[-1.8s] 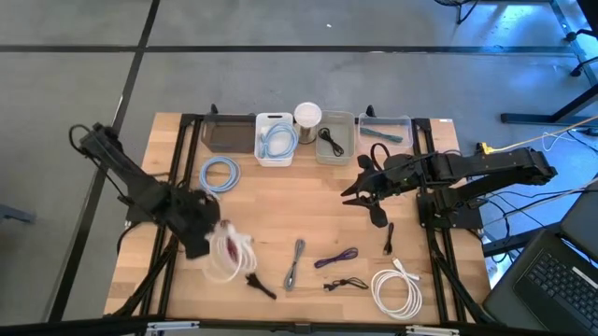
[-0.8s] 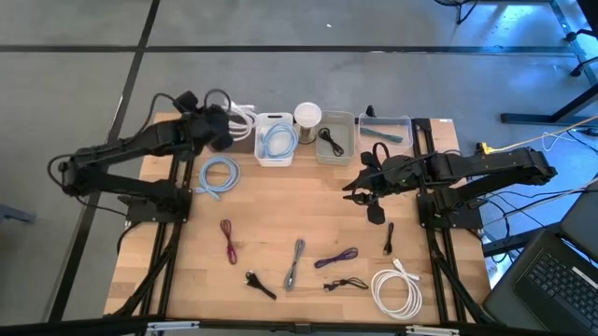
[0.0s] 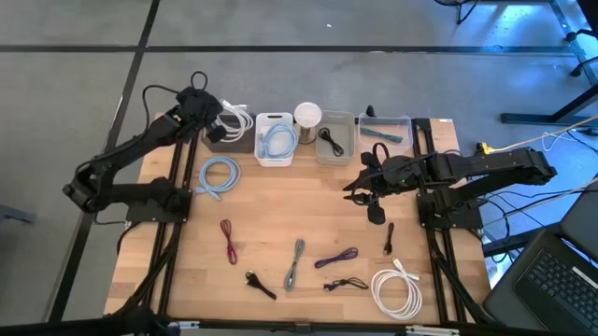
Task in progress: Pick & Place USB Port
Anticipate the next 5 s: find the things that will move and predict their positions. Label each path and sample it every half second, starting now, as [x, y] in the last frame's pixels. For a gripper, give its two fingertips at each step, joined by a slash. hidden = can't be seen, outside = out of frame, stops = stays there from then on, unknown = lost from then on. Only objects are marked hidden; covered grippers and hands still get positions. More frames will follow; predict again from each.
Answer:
white coiled cable: [231, 122] [230, 130] [228, 135] stops
red bundled cable: [228, 241] [228, 241] [228, 241] [228, 241] [228, 241] [228, 241] [228, 241] [229, 240] [232, 234] [235, 228] [249, 213]
robot's left gripper: [210, 109]/[210, 109] [219, 119]/[219, 119] [215, 104]/[220, 111] [207, 95]/[215, 105] [203, 149]/[208, 158] [212, 192]/[212, 201] [227, 213]/[224, 223] [222, 225]/[231, 230] [220, 235]/[229, 238] [222, 235]/[227, 238] [263, 213]/[264, 213]

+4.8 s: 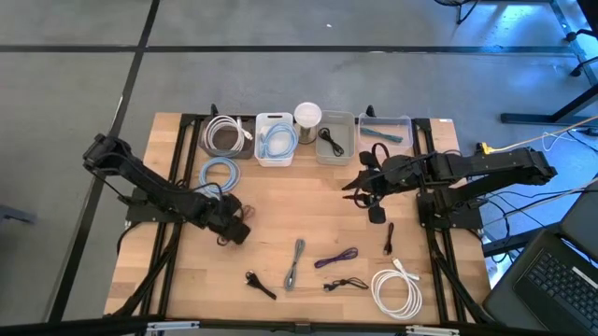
red bundled cable: [236, 225] [269, 196] [290, 171] [309, 168] [317, 168] stops
robot's left gripper: [241, 221]/[242, 222] [286, 200]/[286, 200] [292, 172]/[292, 172] [312, 167]/[312, 168] [322, 171]/[322, 171] stops
robot's right gripper: [343, 198]/[342, 190] [342, 197]/[341, 190] [337, 193]/[336, 186] [324, 184]/[324, 177] [322, 173]/[324, 166] [319, 173]/[320, 166] [319, 169]/[319, 169] [320, 172]/[321, 170] [319, 181]/[321, 171] [310, 176]/[312, 164] [311, 170]/[312, 168]

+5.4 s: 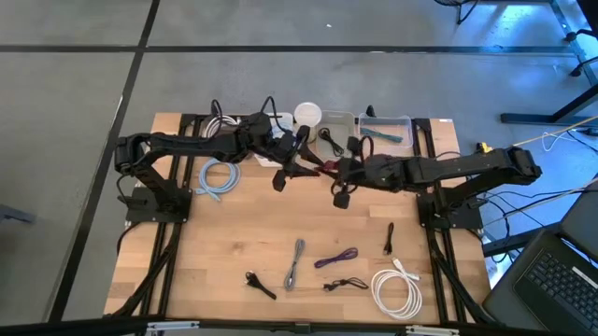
red bundled cable: [323, 167] [373, 149] [391, 125] [404, 116] [397, 122] [391, 128] [387, 135] [387, 140] [386, 141] stops
robot's left gripper: [324, 166]/[319, 175] [305, 159]/[303, 169] [301, 162]/[300, 171] [283, 153]/[282, 164] [275, 150]/[273, 162] stops
robot's right gripper: [319, 167]/[320, 165] [369, 150]/[370, 148] [390, 133]/[391, 131] [407, 116]/[408, 114] [397, 123]/[398, 122] [394, 127]/[394, 125] [388, 132]/[389, 131] [394, 143]/[394, 142] [387, 140]/[391, 131] [385, 132]/[390, 125] [383, 192]/[387, 187]

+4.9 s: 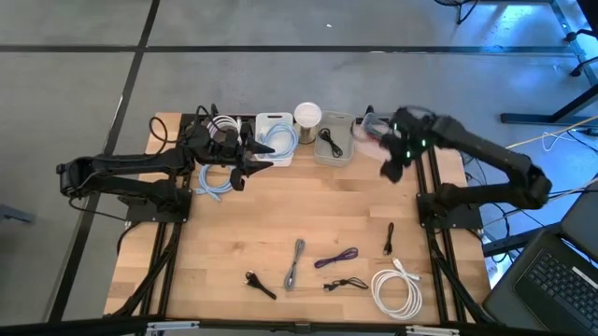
small black bundled cable: [389, 239] [389, 239] [389, 239] [389, 239] [386, 234] [359, 206] [349, 158] [340, 129] [336, 132] [338, 138] [338, 141]
robot's right gripper: [380, 176]/[384, 171] [379, 220]/[386, 217] [383, 230]/[391, 229] [385, 238]/[394, 236] [383, 233]/[384, 232] [357, 204]/[358, 204] [343, 148]/[343, 147] [340, 125]/[341, 125] [334, 129]/[335, 129] [336, 136]/[337, 136] [335, 135]/[341, 132]

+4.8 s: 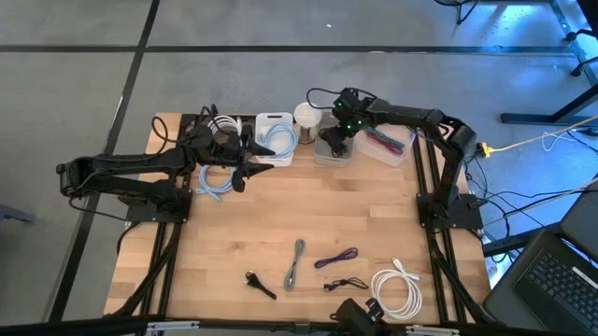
white coiled cable: [396, 292] [396, 292] [396, 292] [396, 292] [396, 292] [394, 292] [390, 282] [388, 266] [377, 238] [344, 200] [329, 172]
robot's left gripper: [276, 154]/[274, 166] [276, 154]/[274, 166] [276, 154]/[274, 166] [276, 154]/[274, 166] [276, 154]/[274, 166] [276, 154]/[274, 165] [276, 154]/[274, 165] [276, 155]/[274, 165] [275, 149]/[275, 160] [286, 150]/[287, 160] [285, 146]/[284, 157]
robot's right gripper: [334, 138]/[339, 135] [346, 147]/[352, 142] [376, 219]/[380, 213] [383, 272]/[388, 267] [381, 300]/[386, 294] [375, 304]/[380, 299] [371, 293]/[371, 293] [375, 277]/[375, 277] [361, 239]/[361, 239] [328, 216]/[328, 216] [304, 186]/[304, 186]

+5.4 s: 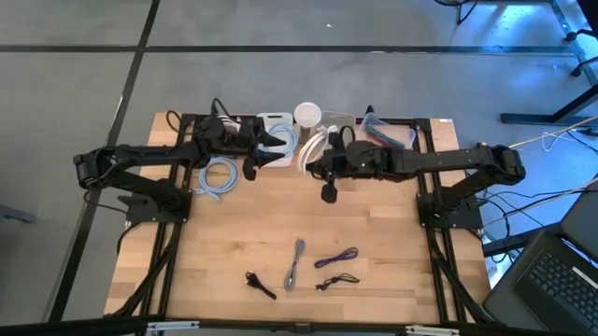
white coiled cable: [318, 150] [315, 142] [317, 136] [318, 136] [319, 132] [300, 129] [277, 127] [247, 133] [229, 136] stops
robot's left gripper: [286, 144]/[285, 155] [291, 137]/[289, 153] [303, 139]/[300, 154] [308, 136]/[305, 151] [314, 136]/[313, 143] [312, 137]/[312, 139] [274, 135]/[274, 136] [230, 135]/[231, 136] [228, 137]/[228, 138] [225, 138]/[226, 139] [229, 142]/[229, 143]
robot's right gripper: [304, 167]/[304, 167] [302, 157]/[302, 157] [303, 150]/[303, 150] [303, 150]/[303, 149] [304, 150]/[304, 150] [308, 143]/[310, 139] [353, 143]/[358, 134] [353, 139]/[359, 131] [353, 140]/[358, 132] stops

